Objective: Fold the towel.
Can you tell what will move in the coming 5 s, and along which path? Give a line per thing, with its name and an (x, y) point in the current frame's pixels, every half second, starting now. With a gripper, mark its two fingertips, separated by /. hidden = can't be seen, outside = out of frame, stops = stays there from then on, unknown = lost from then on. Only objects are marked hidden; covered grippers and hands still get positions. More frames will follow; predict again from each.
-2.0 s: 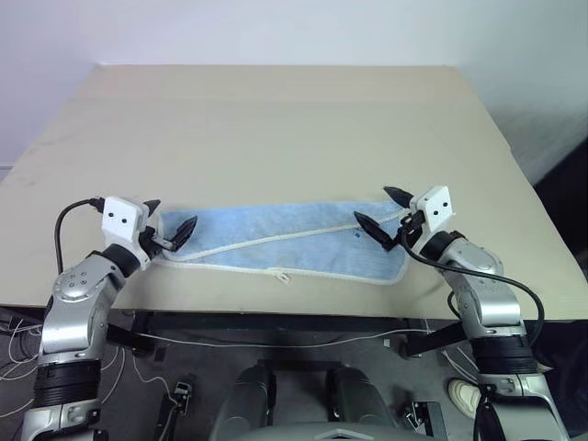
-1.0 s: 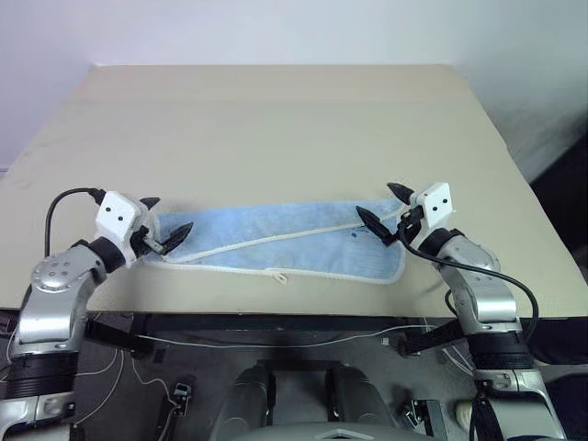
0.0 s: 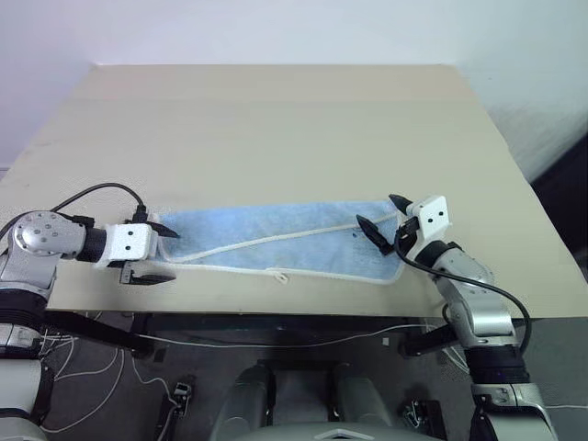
left gripper: (180, 237)/(175, 277) (181, 245)/(181, 267) (172, 252)/(172, 274) (175, 251)/(176, 266) (177, 255)/(178, 266) (177, 246)/(180, 267) (180, 242)/(184, 262) (185, 242)/(190, 262) (188, 243)/(194, 262) (185, 244)/(188, 249) (187, 240)/(189, 245)
right gripper: (390, 195)/(356, 215) (387, 195)/(355, 216) (384, 196)/(352, 216) (382, 197)/(350, 217) (382, 197)/(350, 217) (382, 197)/(350, 217) (382, 196)/(350, 217) (382, 195)/(349, 216) (381, 194)/(349, 215) (381, 193)/(349, 215) (403, 189)/(383, 226)

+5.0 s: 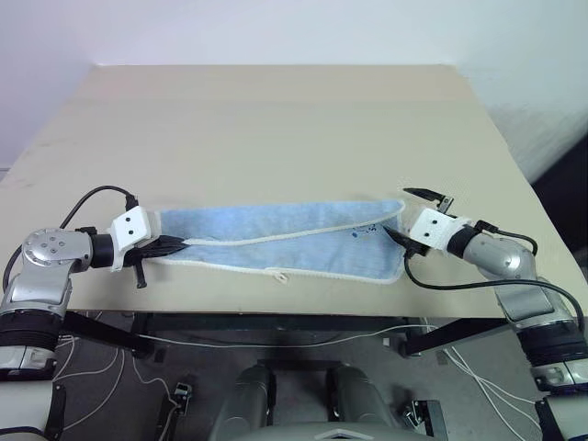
light blue towel: (283, 240) (283, 239) (283, 239) (282, 221) (306, 124) (304, 188) (302, 219) stops
left gripper: (187, 240)/(189, 245) (187, 239)/(190, 244) (187, 241)/(189, 246) (169, 174)/(174, 179) (168, 66)/(174, 74) (173, 190)/(175, 197) (177, 219)/(180, 225) (190, 201)/(192, 207) (196, 187)/(202, 197) (188, 176)/(203, 197) (159, 148)/(188, 175)
right gripper: (403, 189)/(383, 226) (399, 184)/(387, 219) (390, 209)/(390, 214) (408, 162)/(410, 169) (463, 60)/(463, 69) (446, 204)/(445, 211) (440, 230)/(439, 237) (431, 213)/(430, 219) (426, 194)/(422, 207) (427, 178)/(415, 207) (457, 148)/(431, 186)

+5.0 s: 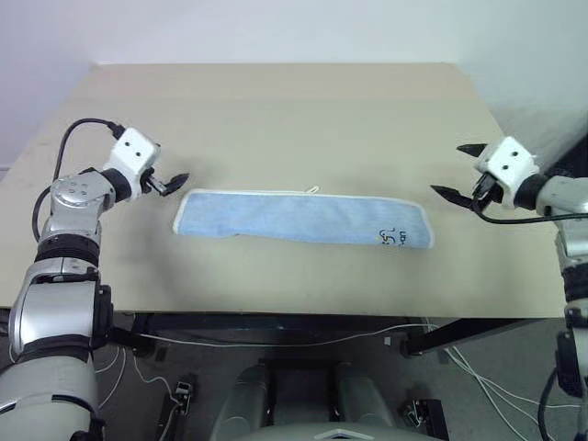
light blue towel: (304, 218) (304, 218) (304, 218) (306, 220) (311, 219) (352, 219) (322, 219) (315, 219) stops
left gripper: (159, 148)/(188, 175) (179, 189)/(202, 220) (230, 217)/(243, 255) (243, 218)/(256, 257) (247, 218)/(262, 257) (248, 218)/(263, 256) (252, 214)/(268, 253) (251, 216)/(269, 251) (237, 214)/(260, 242) (222, 212)/(251, 233) (198, 226)/(227, 227)
right gripper: (457, 148)/(431, 186) (405, 220)/(413, 232) (390, 232)/(402, 255) (395, 214)/(401, 245) (412, 227)/(415, 236) (475, 208)/(476, 215) (375, 208)/(377, 213) (339, 226)/(341, 230) (342, 222)/(344, 226) (346, 218)/(348, 221) (343, 212)/(345, 216)

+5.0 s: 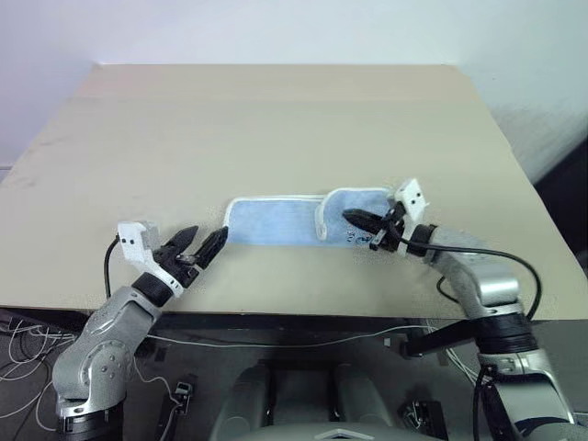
light blue towel: (314, 220) (314, 220) (328, 222) (324, 221) (300, 218) (277, 216) (289, 217) (302, 218) stops
left gripper: (198, 226)/(227, 227) (212, 239)/(225, 227) (231, 235)/(245, 212) (236, 230)/(241, 223) (206, 213)/(209, 209) (196, 201)/(199, 196) (260, 215)/(263, 214) (324, 230)/(328, 233) (320, 212)/(328, 221) (292, 193)/(297, 197) (283, 216)/(287, 218)
right gripper: (343, 212)/(345, 216) (345, 180)/(345, 184) (344, 175)/(345, 179) (342, 182)/(343, 185) (341, 185)/(342, 189) (346, 185)/(347, 189) (355, 183)/(356, 186) (365, 180)/(366, 183) (351, 178)/(352, 181) (323, 177)/(324, 180) (311, 212)/(312, 216)

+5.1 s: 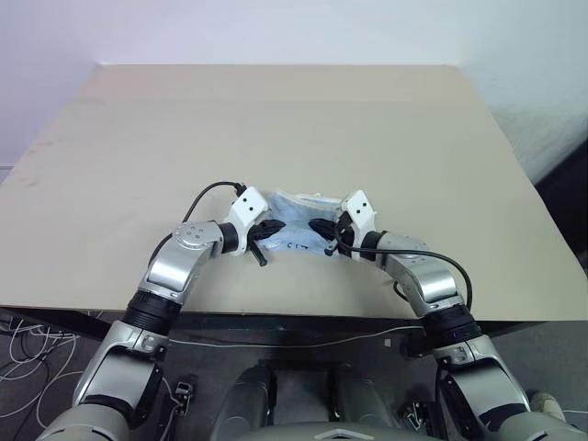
light blue towel: (302, 222) (301, 220) (299, 220) (290, 219) (287, 218) (309, 208) (403, 175) (471, 203) (474, 206) (474, 207) (469, 206)
left gripper: (282, 222)/(286, 225) (263, 181)/(266, 184) (230, 204)/(233, 206) (230, 206)/(234, 209) (234, 209)/(238, 212) (239, 211)/(242, 214) (250, 214)/(254, 217) (275, 217)/(278, 220) (278, 213)/(281, 217) (270, 213)/(273, 216) (236, 208)/(240, 210)
right gripper: (309, 221)/(311, 225) (355, 190)/(346, 198) (341, 218)/(344, 223) (317, 217)/(322, 226) (291, 220)/(298, 227) (322, 209)/(326, 214) (413, 173)/(416, 182) (480, 214)/(481, 222) (491, 207)/(490, 236) (510, 197)/(497, 220) (458, 168)/(418, 164)

